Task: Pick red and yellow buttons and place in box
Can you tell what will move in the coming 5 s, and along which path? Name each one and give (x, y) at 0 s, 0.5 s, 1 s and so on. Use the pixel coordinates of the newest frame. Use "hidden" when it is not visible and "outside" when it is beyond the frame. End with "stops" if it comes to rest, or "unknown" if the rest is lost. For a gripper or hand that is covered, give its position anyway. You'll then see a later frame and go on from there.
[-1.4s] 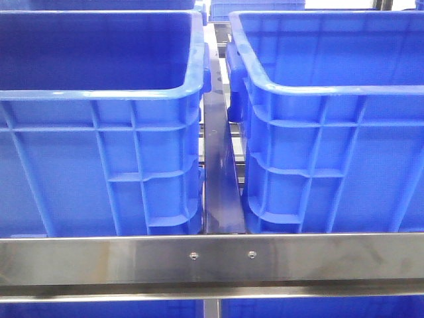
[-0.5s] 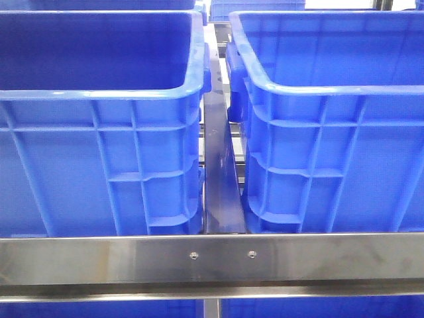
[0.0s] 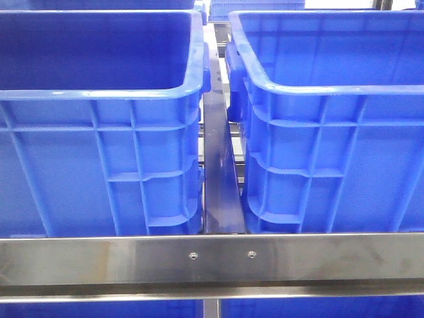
red push button: hidden hidden hidden hidden hidden hidden hidden hidden hidden (8, 43) (7, 11)

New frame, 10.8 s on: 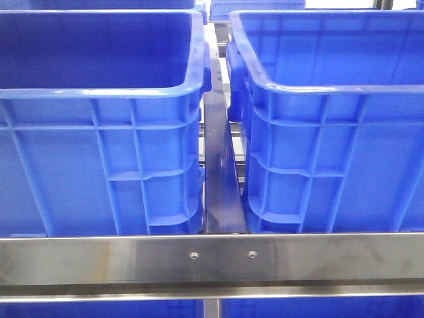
red push button: hidden hidden (358, 9) (346, 48) (337, 75) (332, 87) hidden hidden hidden hidden hidden

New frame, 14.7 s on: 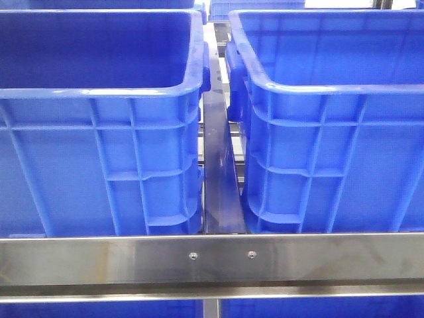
red push button: hidden hidden hidden hidden hidden hidden (399, 1) (394, 43) (385, 79) (374, 92) (378, 97)
yellow push button: hidden hidden hidden hidden hidden hidden (399, 1) (394, 43) (385, 79) (374, 92) (378, 97)

